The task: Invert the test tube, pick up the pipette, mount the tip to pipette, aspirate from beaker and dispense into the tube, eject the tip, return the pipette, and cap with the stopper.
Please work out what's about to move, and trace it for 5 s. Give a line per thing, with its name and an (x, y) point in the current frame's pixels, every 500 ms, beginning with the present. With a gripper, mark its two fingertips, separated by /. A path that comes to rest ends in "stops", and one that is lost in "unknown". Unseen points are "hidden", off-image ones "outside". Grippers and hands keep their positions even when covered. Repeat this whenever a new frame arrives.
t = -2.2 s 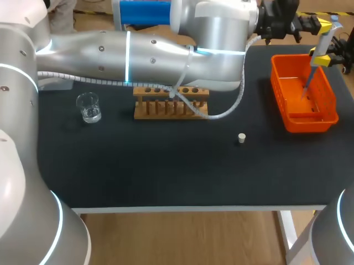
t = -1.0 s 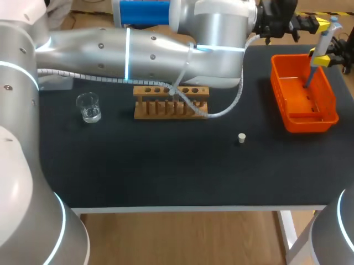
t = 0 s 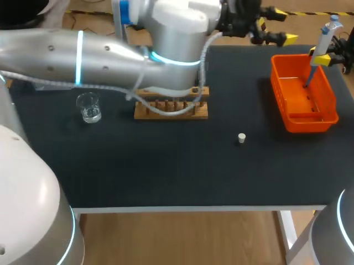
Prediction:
grey and blue pipette: (322, 48) (322, 48) (322, 48) (322, 48) (322, 48) (319, 49) (304, 53) (288, 57) (271, 62) (244, 71) (220, 79)
robot's left gripper: (287, 18)/(296, 37) (253, 34)/(260, 54) (227, 50)/(234, 69) (208, 57)/(215, 77) (198, 57)/(204, 78) stops
robot's right gripper: (312, 59)/(308, 54) (312, 59)/(308, 54) (312, 59)/(308, 54) (312, 59)/(308, 54) (312, 59)/(308, 54) (312, 59)/(308, 54) (312, 59)/(308, 54) (301, 62)/(297, 57) (258, 78)/(254, 72) (227, 90)/(224, 83) (208, 91)/(207, 84)

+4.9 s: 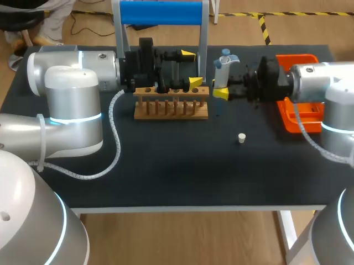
grey and blue pipette: (222, 79) (209, 78) (199, 75) (193, 71) (192, 70) (192, 72) (192, 73) stops
robot's left gripper: (196, 57)/(202, 78) (196, 57)/(202, 78) (196, 57)/(202, 78) (196, 57)/(202, 78) (196, 57)/(202, 78) (197, 62)/(201, 73) stops
robot's right gripper: (211, 91)/(210, 84) (198, 89)/(197, 83) (189, 86)/(188, 80) (182, 82)/(181, 76) (181, 81)/(181, 75) (181, 81)/(181, 75) (181, 83)/(182, 75) (211, 76)/(211, 56) (217, 48)/(220, 28) (199, 30)/(206, 12) (194, 29)/(201, 11)

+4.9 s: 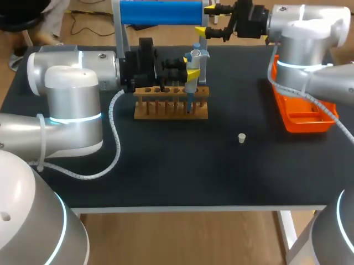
grey and blue pipette: (192, 75) (192, 75) (186, 72) (152, 59) (124, 37) (119, 27) (122, 22) hidden hidden hidden hidden
robot's left gripper: (198, 65)/(200, 70) (198, 65)/(200, 70) (196, 64)/(198, 70) (150, 49)/(154, 53) (122, 26)/(127, 29) (118, 16)/(124, 18) (125, 8)/(131, 9) (125, 8)/(133, 9) (125, 7)/(132, 8) (127, 9)/(134, 10) (127, 12)/(134, 13)

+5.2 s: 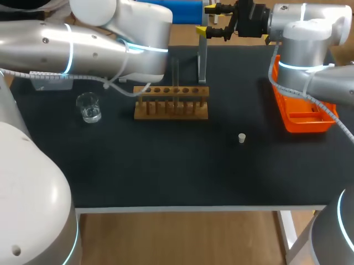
robot's left gripper: (128, 12)/(135, 13) (123, 11)/(145, 13) (130, 6)/(156, 11) (134, 23)/(157, 34) (136, 36)/(152, 51) (142, 37)/(152, 55) (159, 39)/(164, 58) (167, 48)/(170, 66) (172, 55)/(177, 73) (176, 58)/(180, 75) (181, 60)/(183, 77)

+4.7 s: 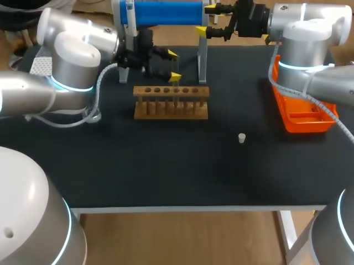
robot's right gripper: (195, 29)/(202, 11) (195, 29)/(202, 11) (195, 29)/(202, 11) (195, 29)/(202, 11) (195, 29)/(202, 11) (195, 29)/(202, 11) (195, 29)/(202, 11) (195, 29)/(202, 11) (224, 41)/(232, 22) (266, 75)/(272, 56) (288, 117)/(290, 96)

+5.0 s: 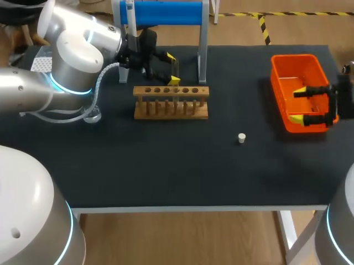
robot's right gripper: (288, 117)/(290, 96) (274, 134)/(277, 113) (265, 143)/(268, 122) (254, 145)/(259, 124) (245, 141)/(249, 128) (238, 142)/(243, 129) (237, 141)/(241, 132) (236, 141)/(239, 132) (236, 141)/(239, 133) stops

